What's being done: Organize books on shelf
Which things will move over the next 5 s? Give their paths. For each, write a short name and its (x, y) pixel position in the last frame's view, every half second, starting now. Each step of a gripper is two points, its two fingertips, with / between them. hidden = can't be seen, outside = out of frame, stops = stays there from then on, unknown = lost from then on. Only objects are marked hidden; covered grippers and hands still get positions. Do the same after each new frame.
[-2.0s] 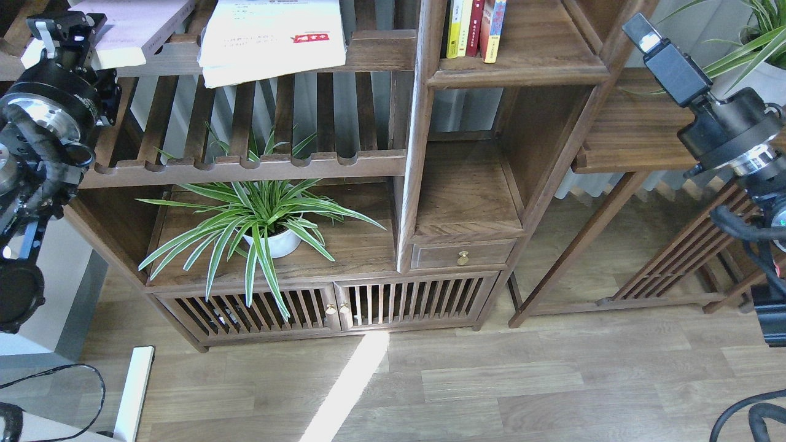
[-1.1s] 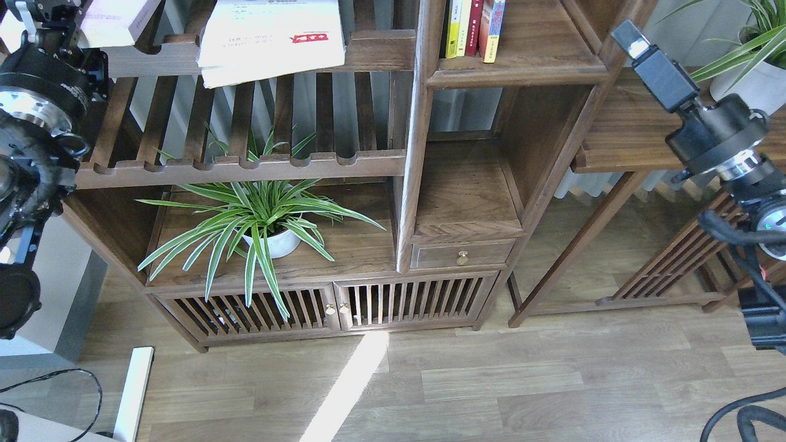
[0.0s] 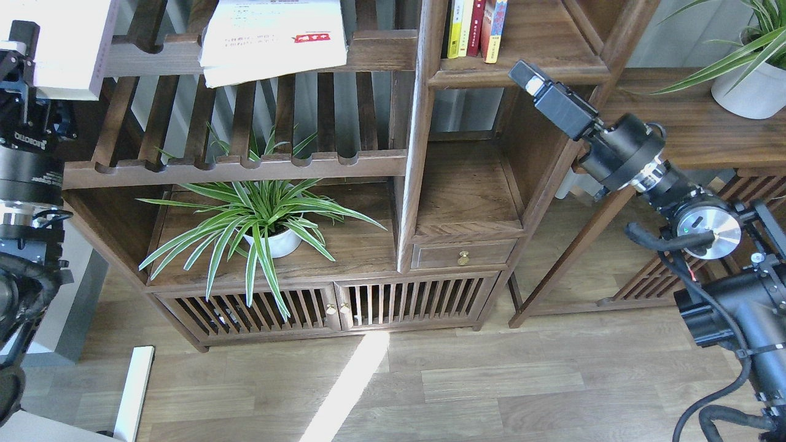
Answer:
pale lavender book: (43, 23) (87, 40) (116, 30) (175, 37) (270, 40) (329, 47) (367, 56) (365, 58) (351, 55) (344, 60) (341, 61)
robot's left gripper: (54, 24)/(56, 25) (106, 53)/(108, 54) (129, 35)/(130, 35) (183, 48)/(184, 48) (289, 44)/(290, 44) (345, 62)/(347, 63) (377, 66)/(378, 68) (373, 72)/(378, 76) (367, 66)/(377, 74) (363, 78)/(372, 85) (358, 81)/(367, 89)
robot's right gripper: (543, 42)/(505, 87) (512, 64)/(477, 109) (493, 48)/(457, 94) (464, 46)/(428, 93) (456, 34)/(420, 82) outside/(396, 52) (409, 2)/(372, 57) outside/(357, 43) (347, 25)/(332, 52) (348, 26)/(333, 53) (347, 26)/(336, 46)

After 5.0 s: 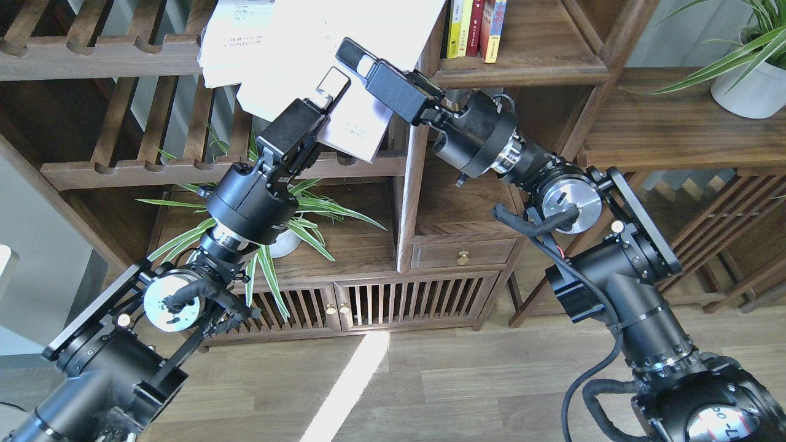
pale lavender book: (340, 61) (336, 58) (355, 55) (379, 52) (438, 45) (492, 39) (538, 24) (558, 9) (568, 3) (573, 0) (575, 0)
robot's left gripper: (357, 80)/(367, 88) (342, 72)/(374, 99) (318, 62)/(379, 113) (288, 100)/(348, 155) (212, 108)/(277, 152) (194, 116)/(259, 156) (189, 131)/(253, 169) (189, 133)/(253, 171) stops
robot's right gripper: (347, 24)/(335, 44) (339, 24)/(334, 34) (337, 26)/(334, 31) (370, 29)/(368, 34) (462, 14)/(460, 18) (535, 17)/(532, 21) (539, 8)/(537, 11) outside outside outside outside

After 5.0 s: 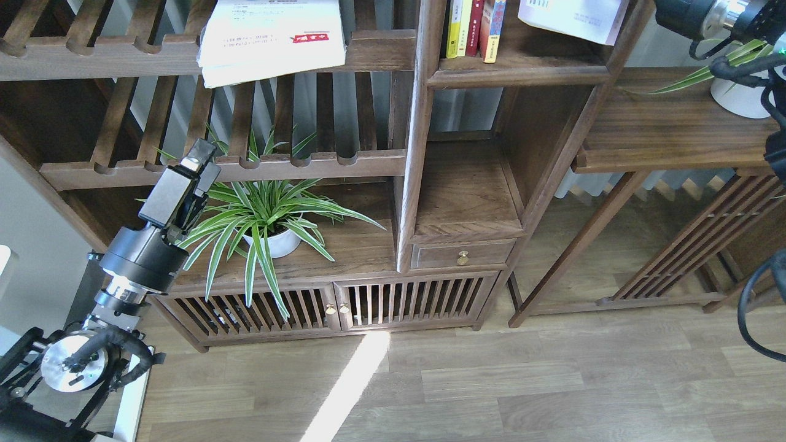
pale lavender book: (575, 0) (555, 0) (553, 0) (542, 0) (526, 0) (527, 0) (533, 0) (528, 1) (526, 5) (525, 12) (517, 14)
robot's left gripper: (193, 135)/(257, 173) (193, 141)/(256, 178) (194, 145)/(256, 181) (193, 145)/(255, 181) (195, 147)/(257, 183) (198, 150)/(259, 185) (199, 153)/(260, 188) (198, 157)/(259, 191) stops

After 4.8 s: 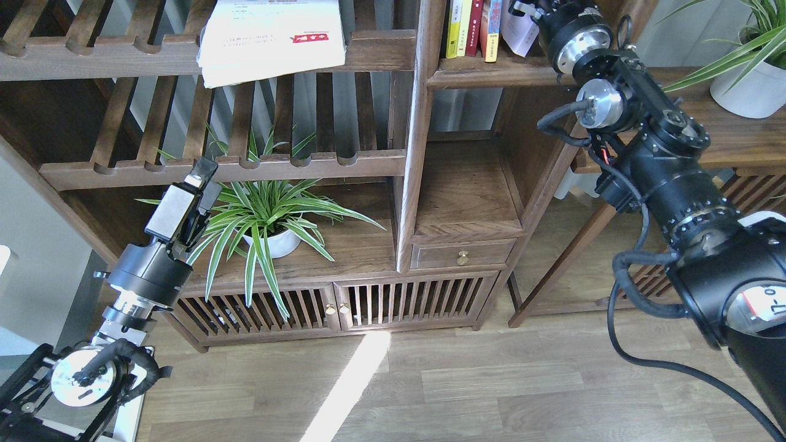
robot's left gripper: (195, 155)/(257, 189) (196, 163)/(257, 196) (197, 163)/(258, 197) (199, 164)/(259, 198) (197, 162)/(258, 196) (193, 156)/(255, 190) (190, 143)/(252, 177) (167, 92)/(237, 126) (203, 86)/(273, 120) (259, 85)/(322, 115) (266, 68)/(328, 99)
robot's right gripper: outside outside outside outside outside outside outside outside/(542, 20) outside outside outside

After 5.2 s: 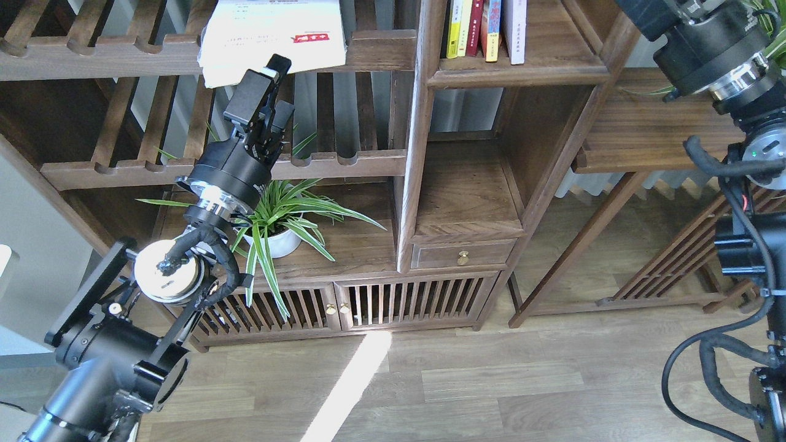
white book with red label: (275, 25) (275, 25) (275, 25) (275, 24) (274, 23) (273, 21) (267, 15) (265, 10) (292, 36) (291, 42) (288, 50)
robot's left gripper: (268, 67)/(330, 97) (264, 56)/(325, 86) (255, 37)/(317, 64) (254, 33)/(315, 57) (255, 31)/(300, 46) (256, 25)/(285, 34) (259, 16)/(266, 17) (257, 9)/(258, 9) (282, 61)/(283, 61) (281, 71)/(281, 71) (267, 62)/(268, 63)
robot's right gripper: outside outside outside outside outside outside outside outside outside/(555, 27) (555, 24)/(511, 81) (532, 47)/(491, 102)

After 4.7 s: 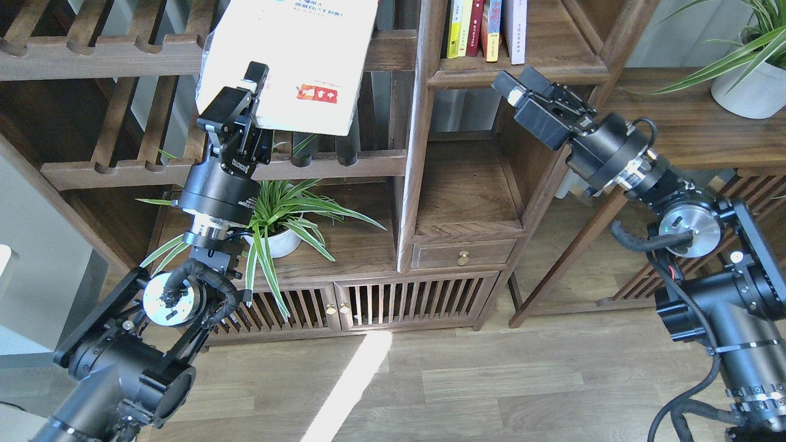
white book with red label: (291, 44) (286, 53) (287, 71) (295, 83) (302, 81) (299, 77) (291, 72) (275, 66) (275, 80) stops
robot's left gripper: (277, 66)/(277, 66) (266, 53)/(267, 53) (272, 82)/(273, 82) (284, 97)/(285, 98) (290, 92)/(291, 93) (294, 92)/(295, 93) (291, 97)/(293, 98) (293, 102)/(293, 102) (271, 119)/(271, 119) (271, 112)/(271, 112) (267, 102)/(267, 102)
robot's right gripper: (536, 40)/(495, 95) (518, 55)/(476, 108) (457, 58)/(414, 112) (444, 52)/(401, 108) (429, 43)/(387, 102) (390, 15)/(351, 83) (360, 1)/(325, 74) (349, 27)/(317, 99) (357, 20)/(322, 90) stops

